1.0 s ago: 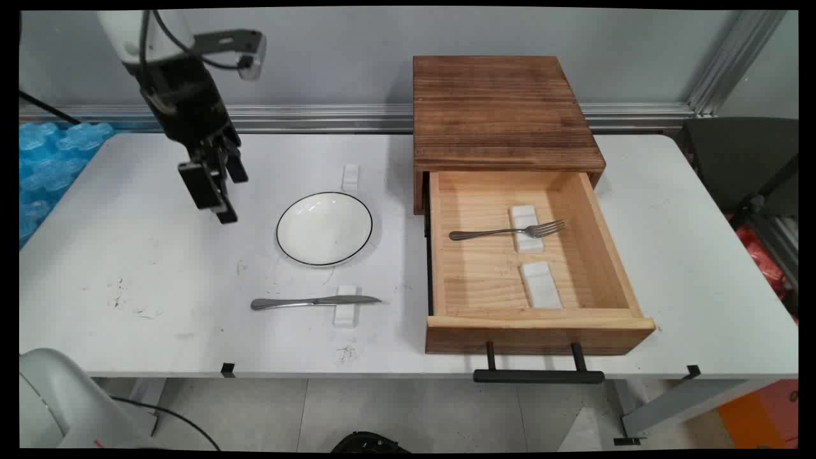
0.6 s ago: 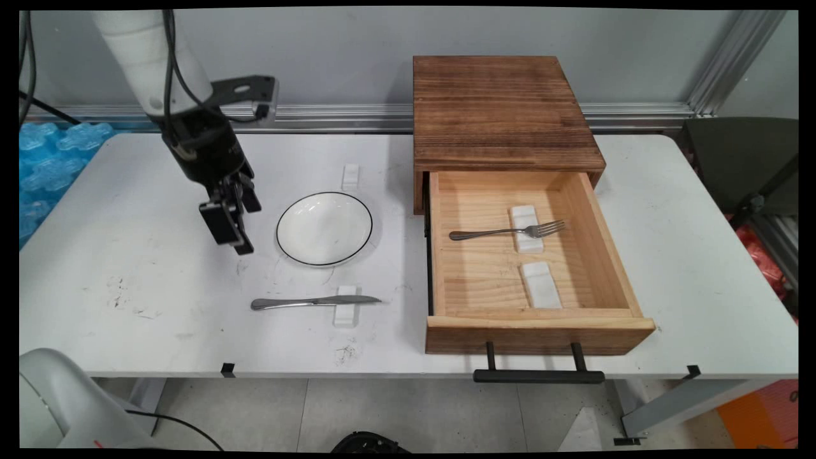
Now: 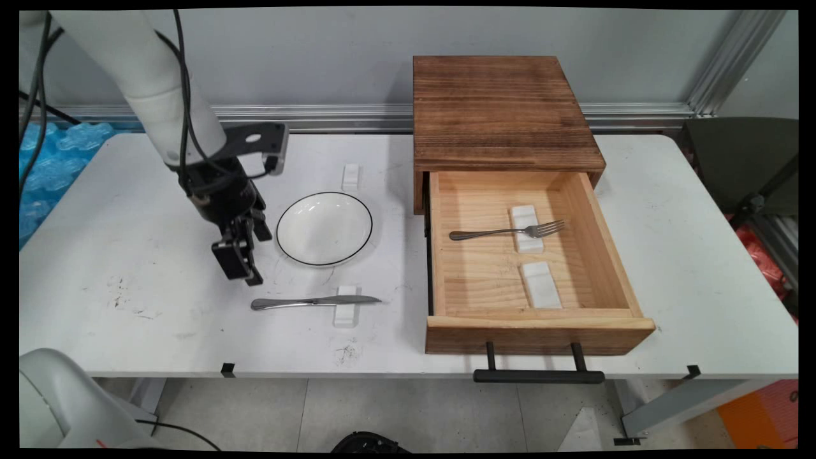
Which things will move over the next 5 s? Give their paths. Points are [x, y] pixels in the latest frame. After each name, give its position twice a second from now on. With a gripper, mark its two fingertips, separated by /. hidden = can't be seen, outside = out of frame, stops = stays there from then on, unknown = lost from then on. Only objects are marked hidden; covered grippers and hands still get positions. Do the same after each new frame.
table knife: [319, 302] [319, 302] [319, 302] [319, 302] [319, 302] [318, 301] [315, 297] [314, 290] [302, 274] [290, 252] [313, 229]
robot gripper: [255, 283]/[265, 238] [262, 307]/[275, 261] [278, 321]/[288, 275] [288, 326]/[297, 280] [291, 323]/[298, 286] [294, 308]/[296, 301] [292, 303]/[293, 296] [292, 297]/[294, 290] [279, 281]/[280, 274] [266, 260]/[267, 252] [288, 237]/[289, 229]

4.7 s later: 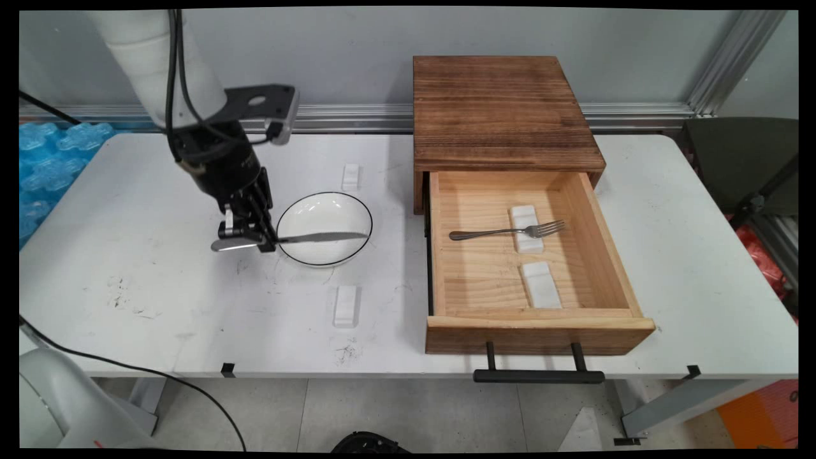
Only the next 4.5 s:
table knife: [292, 240] [331, 219] [376, 206] [436, 213] [481, 221] [500, 225] [519, 230] [525, 244] [519, 263] [517, 276]
robot gripper: [268, 247]/[269, 240] [306, 228]/[307, 220] [351, 215]/[351, 207] [411, 223]/[410, 216] [455, 231]/[454, 223] [474, 236]/[472, 228] [492, 240]/[491, 233] [499, 254]/[497, 246] [493, 272]/[492, 264] [492, 283]/[491, 276]

